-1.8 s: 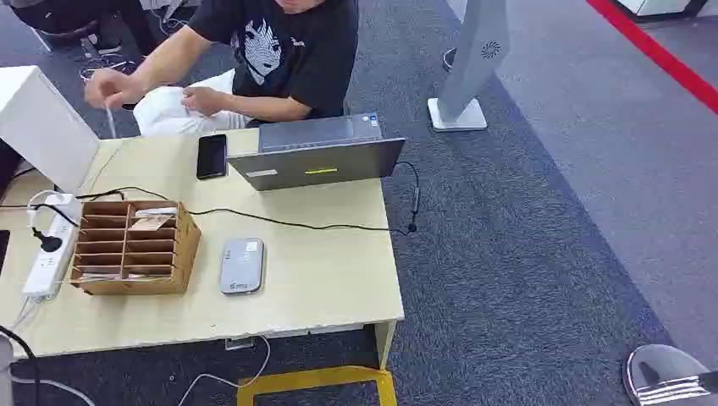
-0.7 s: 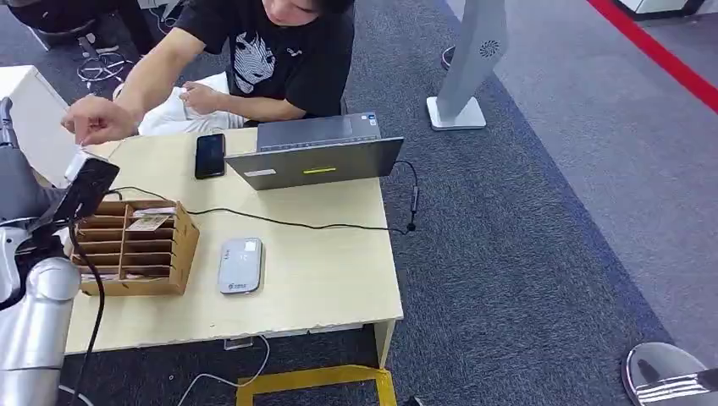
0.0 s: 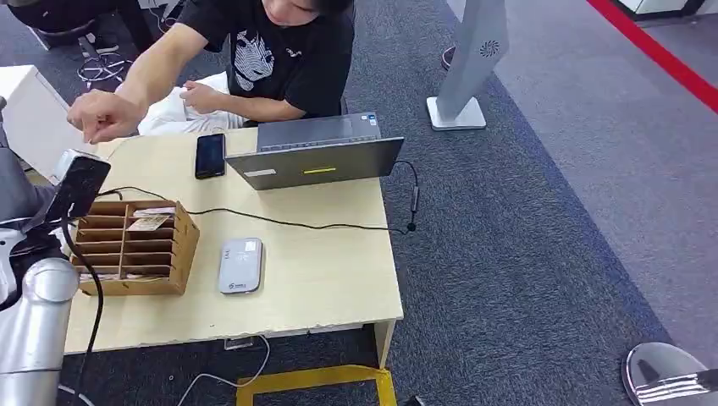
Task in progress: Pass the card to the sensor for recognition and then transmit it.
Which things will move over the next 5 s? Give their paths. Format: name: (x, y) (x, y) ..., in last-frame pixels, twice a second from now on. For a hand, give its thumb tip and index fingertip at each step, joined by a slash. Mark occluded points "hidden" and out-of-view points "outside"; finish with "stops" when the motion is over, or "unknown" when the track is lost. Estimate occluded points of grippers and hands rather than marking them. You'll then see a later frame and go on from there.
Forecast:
small printed card: (85, 150) (43, 146) (38, 146) (129, 212) (202, 271) (179, 271) (196, 247) (204, 244) (208, 253) (216, 259) (217, 257)
left robot hand: (54, 179)/(1, 100) (46, 147)/(19, 135) (44, 146)/(15, 132) (134, 213)/(112, 200) (205, 274)/(191, 260) (182, 275)/(169, 264) (199, 250)/(187, 238) (208, 247)/(196, 234) (213, 256)/(201, 243) (222, 262)/(210, 249) (224, 259)/(213, 246)
human hand on the left: (93, 141)/(85, 141) (79, 136)/(66, 132) (160, 89)/(151, 91) (185, 90)/(171, 90) (205, 93)/(187, 91) (206, 93)/(188, 92) (206, 93)/(188, 91) (205, 93)/(187, 91) (204, 93)/(186, 91) (203, 94)/(185, 92) (196, 89)/(180, 88)
human hand on the right: (185, 84)/(181, 95) (184, 84)/(181, 95) (172, 96)/(169, 103) (177, 91)/(174, 98) (183, 86)/(178, 93) (184, 86)/(179, 94) (184, 87)/(179, 95) (184, 87)/(178, 95) (183, 88)/(178, 96) (181, 90)/(178, 98) (178, 92)/(178, 101)

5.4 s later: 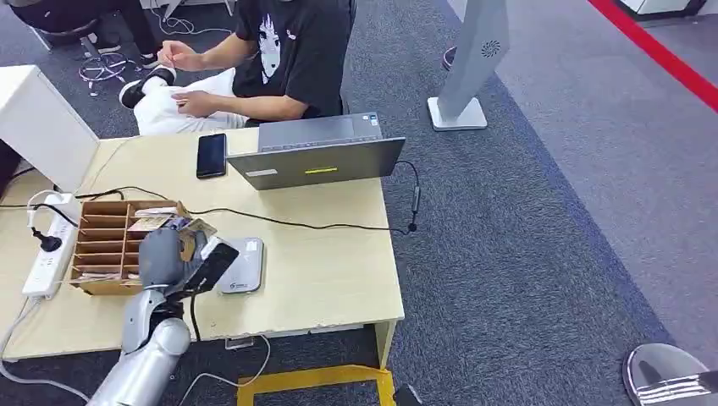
small printed card: (194, 229) (126, 214) (57, 200) (13, 186) (89, 159) (151, 144) (168, 156) (173, 159) stops
left robot hand: (200, 232)/(184, 220) (133, 222)/(119, 209) (67, 212)/(53, 197) (24, 199)/(11, 183) (63, 196)/(35, 144) (119, 215)/(85, 131) (183, 260)/(164, 183) (172, 312)/(159, 239) (121, 336)/(101, 264) (113, 337)/(91, 268) (120, 331)/(108, 264)
human hand on the left: (173, 66)/(163, 64) (117, 112)/(105, 106) (61, 158)/(48, 149) (29, 191)/(15, 180) (102, 159)/(87, 152) (153, 133)/(137, 131) (165, 119)/(149, 120) (176, 99)/(163, 99) (188, 95)/(174, 95) stops

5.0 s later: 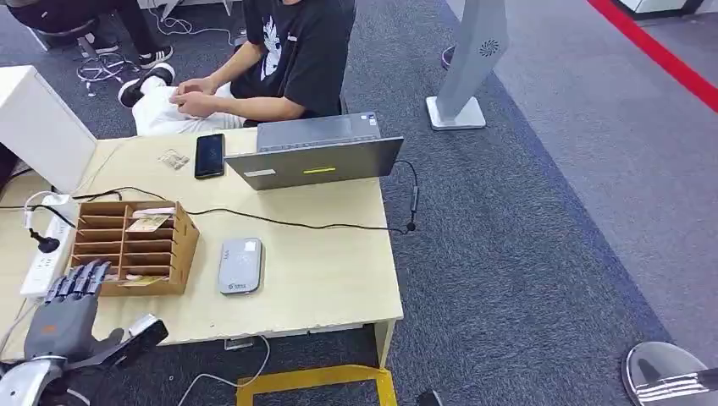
beige printed card: (149, 223) (149, 223) (149, 223) (149, 223) (149, 223) (149, 223) (149, 223) (149, 223) (149, 223) (149, 223) (148, 238)
left robot hand: (120, 331)/(108, 264) (125, 325)/(113, 258) (129, 320)/(118, 253) (131, 315)/(119, 249) (129, 310)/(119, 245) (136, 302)/(124, 238) (143, 300)/(128, 237) (148, 303)/(131, 241) (147, 308)/(129, 247) (146, 305)/(128, 247) (140, 299)/(129, 260)

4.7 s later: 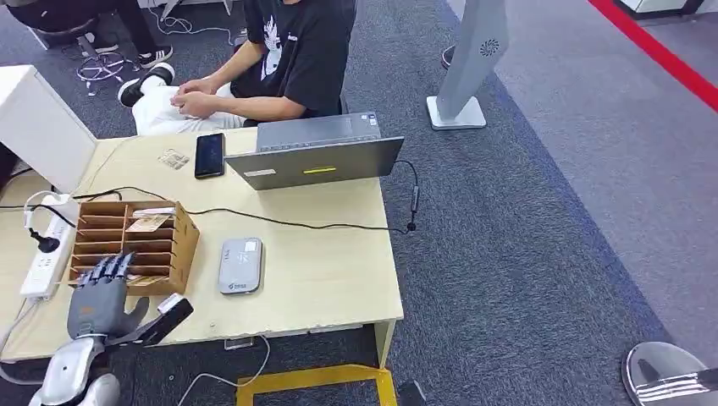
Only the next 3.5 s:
wooden slotted organizer: (133, 248) (129, 255) (124, 262) (122, 267) stops
yellowish printed card: (142, 280) (134, 286) (125, 292) (86, 267) (51, 233) hidden (18, 183) (24, 178)
beige printed card: (149, 223) (148, 248) (146, 274) (172, 356) hidden hidden hidden hidden
left robot hand: (145, 298)/(133, 253) (137, 300)/(126, 265) (129, 302)/(118, 277) (90, 278)/(81, 253) (57, 246)/(48, 216) outside (16, 193)/(6, 169) (19, 189)/(14, 164)
human hand on the left: (193, 95)/(178, 95) (193, 95)/(178, 95) (193, 95)/(178, 95) (193, 95)/(178, 95) (171, 83)/(153, 83) (93, 130)/(60, 139) (28, 164)/(9, 163) (25, 171)/(9, 163)

